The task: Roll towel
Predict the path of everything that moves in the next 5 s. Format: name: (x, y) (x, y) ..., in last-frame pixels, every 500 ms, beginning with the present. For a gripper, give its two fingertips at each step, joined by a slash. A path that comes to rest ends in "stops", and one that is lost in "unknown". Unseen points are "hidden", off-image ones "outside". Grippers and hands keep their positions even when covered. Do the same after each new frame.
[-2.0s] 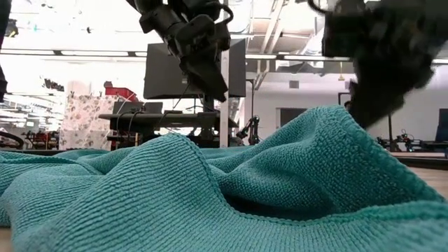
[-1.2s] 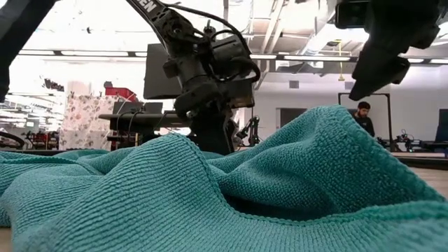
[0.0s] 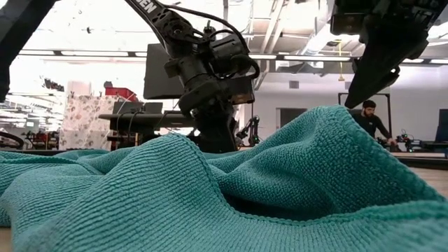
teal towel: (221, 192) (221, 192) (221, 190) (205, 185) (181, 180) (181, 180) (184, 181) (189, 183) (195, 184) stops
robot's left gripper: (238, 160)/(235, 158) (224, 168)/(221, 168) (219, 138)/(219, 138) (185, 114)/(185, 114) (171, 133)/(172, 133) (202, 134)/(204, 131) (222, 160)/(224, 158) (209, 131)/(212, 128) (194, 143)/(196, 139) (200, 163)/(205, 157) (199, 164)/(204, 158)
robot's right gripper: (351, 93)/(348, 106) (353, 95)/(349, 107) (347, 95)/(346, 108) (320, 102)/(324, 111) (286, 108)/(293, 116) (240, 146)/(249, 156) (251, 159)/(262, 170) (274, 157)/(286, 169) (270, 128)/(280, 134) (277, 151)/(282, 156) (279, 156)/(279, 159)

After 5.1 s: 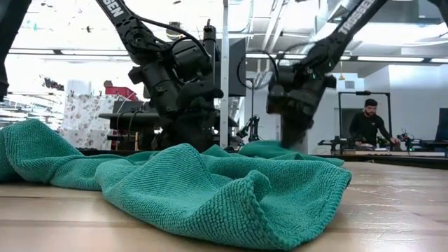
robot's left gripper: (199, 164)/(205, 158) (207, 95)/(211, 89) (201, 92)/(204, 87) (229, 131)/(232, 127) (238, 164)/(240, 163) (250, 154)/(252, 149) (252, 146)/(257, 140) (246, 159)/(250, 157) (247, 171)/(249, 171) (244, 96)/(244, 96) (230, 73)/(230, 73)
robot's right gripper: (280, 150)/(280, 151) (253, 81)/(253, 81) (274, 72)/(275, 100) (265, 38)/(273, 66) (289, 51)/(297, 75) (294, 58)/(302, 80) (297, 60)/(305, 82) (300, 65)/(308, 84) (299, 65)/(308, 84) (295, 70)/(304, 86) (274, 94)/(285, 106)

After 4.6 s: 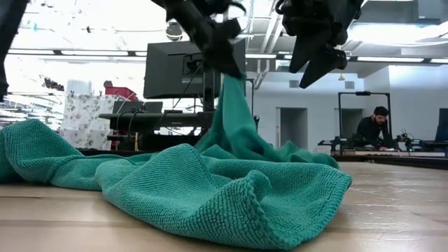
teal towel: (199, 178) (198, 178) (197, 178) (196, 175) (192, 166) (188, 157) (175, 164) (167, 172) (167, 172) (162, 173) (221, 197)
robot's left gripper: (240, 79)/(240, 79) (231, 73)/(231, 73) (230, 73)/(230, 73) (228, 74)/(228, 74) (215, 77)/(215, 77) (197, 86)/(197, 86) (194, 87)/(196, 87) (180, 97)/(183, 93) (138, 146)/(139, 142) (89, 180)/(90, 175) outside
robot's right gripper: (291, 73)/(301, 87) (279, 108)/(289, 118) (280, 154)/(276, 150) (270, 145)/(270, 144) (297, 102)/(297, 102) (314, 120)/(314, 120) (316, 119)/(318, 120) (284, 87)/(292, 102) (265, 146)/(276, 154) (263, 170)/(268, 171) (342, 162)/(330, 165)

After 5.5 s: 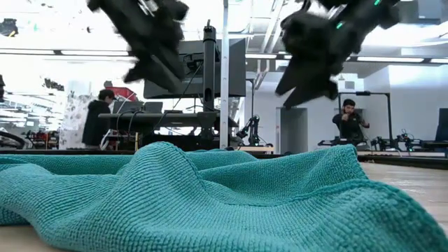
teal towel: (227, 200) (227, 200) (227, 200) (227, 200) (227, 200) (222, 200) (216, 201) (212, 202) stops
robot's left gripper: (177, 90)/(184, 80) (202, 153)/(207, 148) (187, 135)/(192, 134) (171, 147)/(176, 145) (182, 149)/(184, 150) (183, 157)/(182, 159) (184, 142)/(184, 142) (174, 142)/(174, 144) (169, 121)/(171, 117) (140, 166)/(143, 164) (102, 173)/(107, 172)
robot's right gripper: (278, 95)/(285, 108) (244, 154)/(260, 168) (266, 166)/(283, 179) (264, 165)/(281, 178) (263, 165)/(280, 178) (262, 164)/(279, 177) (261, 163)/(278, 177) (259, 162)/(276, 176) (280, 129)/(291, 135) (286, 167)/(296, 169) (314, 163)/(322, 162)

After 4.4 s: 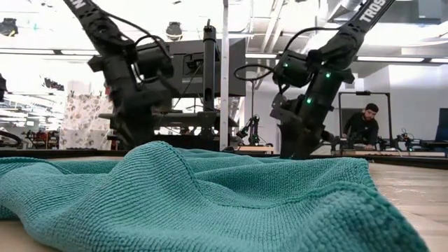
teal towel: (212, 202) (212, 201) (212, 201) (212, 201) (212, 201) (212, 201) (212, 201) (212, 201) (212, 201) (208, 194) (202, 183)
robot's left gripper: (148, 160)/(151, 158) (110, 175)/(114, 173) (140, 136)/(146, 132) (139, 166)/(143, 167) (135, 147)/(141, 146) (138, 98)/(138, 87) (4, 63)/outside outside (121, 108)/(122, 103) (160, 159)/(165, 156) (182, 148)/(186, 146)
robot's right gripper: (283, 163)/(293, 166) (312, 166)/(320, 165) (291, 127)/(299, 132) (297, 166)/(304, 170) (300, 145)/(308, 151) (282, 95)/(283, 109) (303, 28)/(292, 61) (207, 98)/(225, 120) (247, 133)/(261, 136) (260, 164)/(271, 165) (264, 161)/(274, 163)

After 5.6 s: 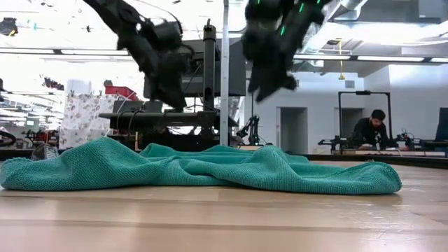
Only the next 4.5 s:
teal towel: (195, 170) (190, 170) (188, 169) (188, 169) (185, 168) (185, 167) (185, 168) (185, 150) (180, 133) (174, 130)
robot's left gripper: (183, 110)/(186, 106) (141, 81)/(137, 69) (119, 124)/(113, 114) (115, 174)/(106, 163) (100, 143)/(99, 142) (94, 144)/(94, 144) (90, 147)/(90, 147) (72, 113)/(72, 113) outside outside
robot's right gripper: (250, 94)/(256, 103) (310, 132)/(303, 140) (298, 167)/(297, 170) (299, 165)/(299, 168) (294, 165)/(292, 165) (278, 162)/(278, 162) (276, 158)/(274, 161) (279, 138)/(279, 138) (370, 117)/(370, 117) (347, 124)/(347, 124)

